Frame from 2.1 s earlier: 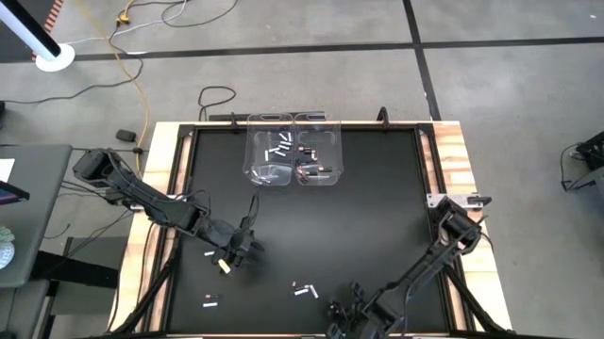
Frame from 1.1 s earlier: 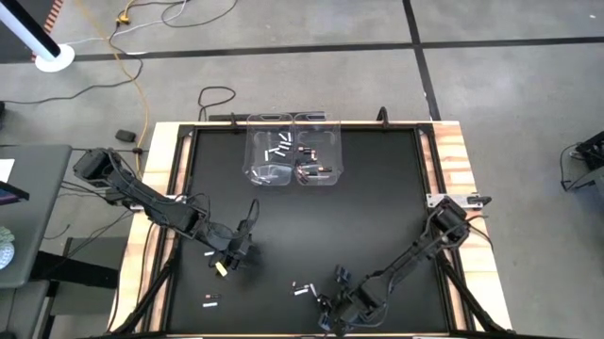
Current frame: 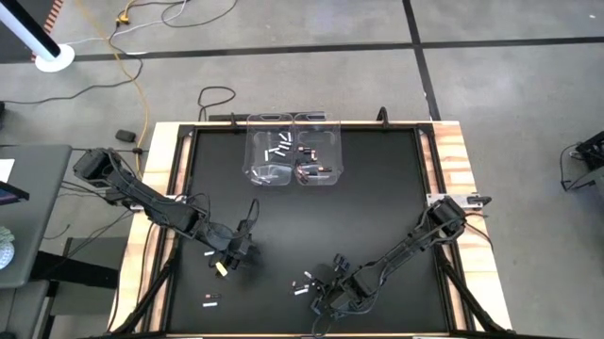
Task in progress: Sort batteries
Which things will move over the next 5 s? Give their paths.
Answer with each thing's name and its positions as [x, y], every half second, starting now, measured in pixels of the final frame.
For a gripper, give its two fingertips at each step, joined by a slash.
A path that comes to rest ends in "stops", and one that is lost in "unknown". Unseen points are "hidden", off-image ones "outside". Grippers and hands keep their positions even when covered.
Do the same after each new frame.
white battery: [309, 275] [308, 273] [298, 262] [289, 250] [279, 239] [262, 188] [265, 156] [269, 153] stops
robot's left gripper: [260, 257]/[254, 269] [261, 252]/[256, 265] [261, 252]/[256, 264] [261, 250]/[257, 262] [255, 243]/[252, 255] [247, 232]/[245, 244] [249, 215]/[250, 226] [250, 209]/[252, 220] stops
robot's right gripper: [312, 275]/[315, 271] [313, 272]/[313, 271] [312, 271]/[312, 271] [304, 259]/[304, 258] [285, 241]/[285, 240] [266, 184]/[266, 183] [273, 148]/[273, 148] [272, 158]/[272, 158] [273, 152]/[273, 152] [278, 155]/[278, 155] [279, 155]/[279, 155]

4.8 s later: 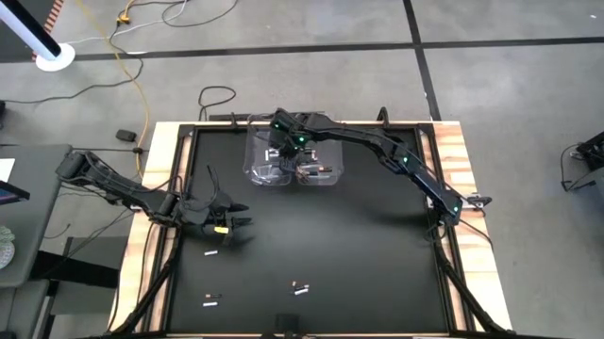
robot's right gripper: [279, 155]/[279, 155] [279, 155]/[279, 155] [278, 157]/[279, 152] [279, 146]/[280, 140] [285, 124]/[288, 118] [300, 143]/[304, 137] [301, 173]/[305, 166] [319, 197]/[324, 190] [327, 222]/[332, 213] [365, 249]/[367, 237] [389, 246]/[389, 233]

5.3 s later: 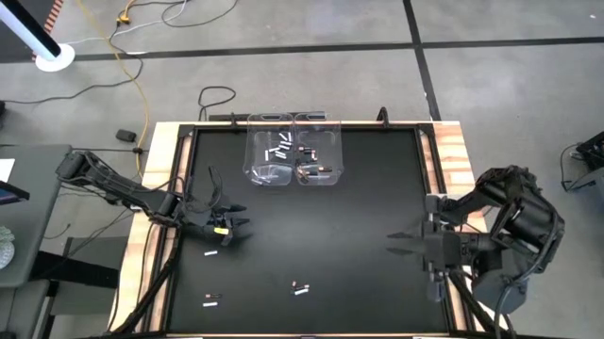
robot's left gripper: [247, 210]/[250, 221] [247, 210]/[250, 221] [247, 210]/[250, 221] [247, 210]/[250, 221] [248, 210]/[250, 220] [243, 202]/[246, 214] [212, 228]/[216, 241] [205, 248]/[207, 256] [206, 249]/[208, 257] stops
robot's right gripper: [390, 246]/[390, 233] [390, 247]/[391, 234] [378, 251]/[380, 239] [336, 258]/[342, 249] [359, 239]/[365, 233] [356, 242]/[359, 237] [356, 241]/[358, 236] [355, 240]/[358, 234] stops

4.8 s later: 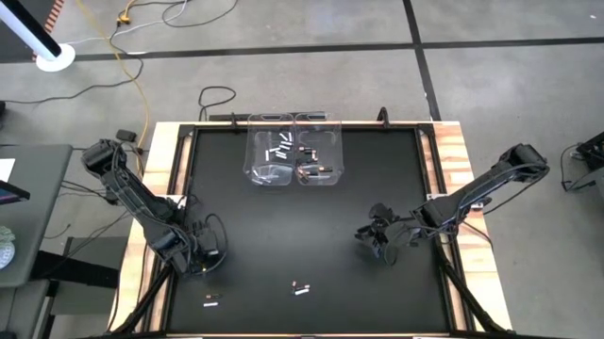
white battery: [211, 252] [213, 253] [226, 246] [254, 196] [269, 134] [277, 127] hidden hidden hidden [269, 133] [269, 131]
robot's left gripper: [208, 252]/[208, 253] [209, 254]/[210, 256] [224, 254]/[225, 256] [253, 198]/[254, 200] [267, 126]/[267, 127] [271, 141]/[271, 142] [271, 147]/[271, 148] [270, 158]/[271, 160] [268, 156]/[270, 161] [257, 142]/[261, 147] [238, 188]/[240, 191]
robot's right gripper: [354, 236]/[357, 231] [354, 236]/[357, 231] [355, 239]/[357, 233] [354, 235]/[356, 230] [351, 224]/[354, 220] stops

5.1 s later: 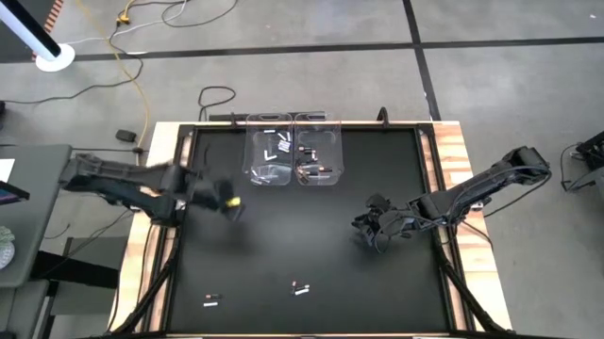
robot's left gripper: [235, 204]/[238, 206] [231, 229]/[233, 231] [227, 231]/[234, 239] [216, 261]/[221, 268] [199, 287]/[203, 296] [205, 287]/[206, 298] [209, 286]/[210, 298] [210, 288]/[210, 300] stops

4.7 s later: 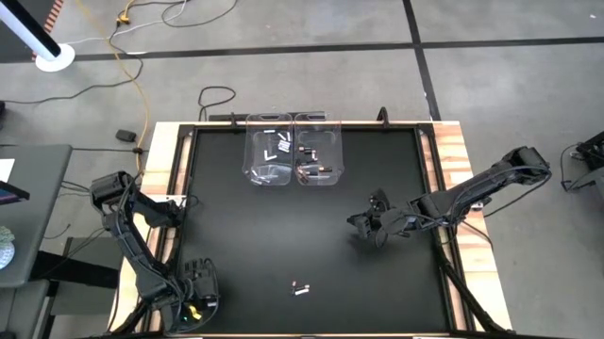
black and copper battery: [213, 296] [213, 296] [213, 296] [213, 296] [215, 288] [215, 274] [221, 263] [229, 249] hidden hidden hidden
robot's left gripper: [212, 288]/[212, 300] [209, 293]/[210, 304] [208, 295]/[209, 306] [207, 290]/[208, 301] [206, 275]/[208, 285] [209, 271]/[211, 281] [215, 266]/[217, 276] [212, 248]/[215, 258] [232, 229]/[233, 240] [250, 217]/[247, 227] [254, 220]/[251, 229]

